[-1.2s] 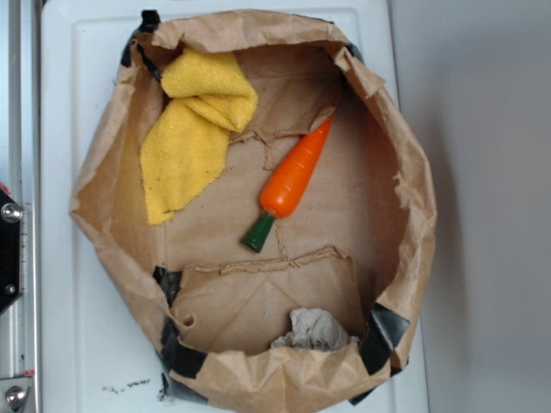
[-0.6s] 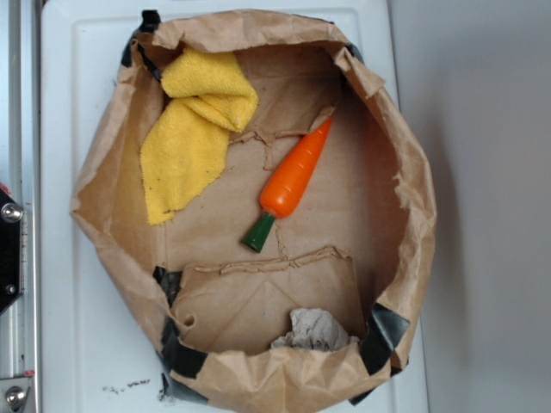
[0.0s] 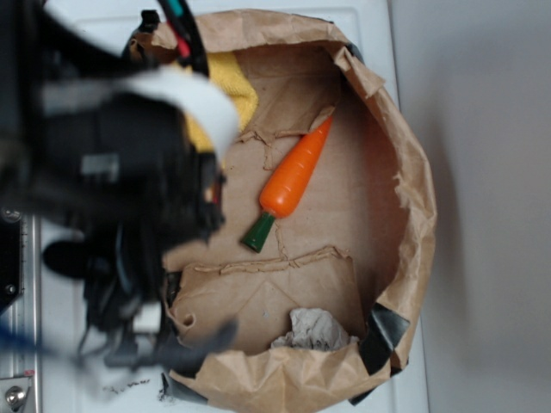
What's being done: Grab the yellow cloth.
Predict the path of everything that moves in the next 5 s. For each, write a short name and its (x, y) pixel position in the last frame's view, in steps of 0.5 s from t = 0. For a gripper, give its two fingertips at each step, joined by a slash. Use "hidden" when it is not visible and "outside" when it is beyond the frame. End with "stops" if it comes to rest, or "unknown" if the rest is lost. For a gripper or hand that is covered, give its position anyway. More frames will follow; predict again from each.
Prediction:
yellow cloth: (195, 129) (195, 129) (195, 129) (200, 126) (206, 123) (210, 121) (211, 121) (211, 121) (211, 121) (211, 124) (212, 128)
black robot gripper: (121, 188)/(170, 188) (151, 124)/(198, 126) (160, 124)/(207, 126) (183, 131)/(225, 130) (204, 139)/(241, 135) (220, 143)/(240, 139) (213, 138)/(226, 137) (203, 122)/(227, 123) (194, 100)/(232, 99) (202, 92)/(242, 88) (222, 95)/(262, 88)

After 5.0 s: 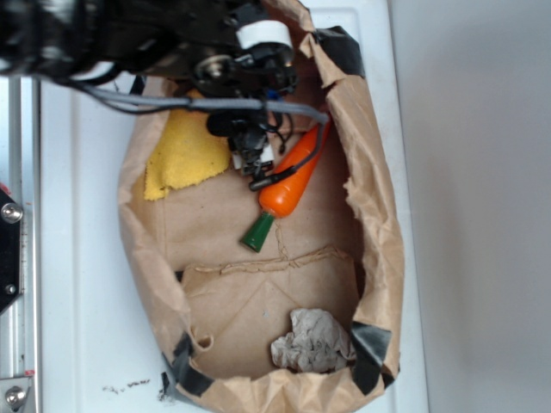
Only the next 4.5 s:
yellow cloth: (212, 128) (212, 129) (213, 131) (211, 132) (211, 132) (212, 132) (215, 130) (216, 131) (211, 133) (198, 142)
orange toy carrot: (289, 182) (291, 183) (293, 183) (293, 183) (293, 183) (293, 183) (296, 186) stops
black robot gripper: (222, 95)/(262, 88) (234, 96)/(263, 92) (246, 98)/(263, 96) (244, 99)/(256, 99) (237, 100)/(256, 101) (235, 91)/(267, 89) (239, 88)/(278, 83) (251, 95)/(278, 91) (251, 97)/(264, 96) (225, 104)/(237, 105)

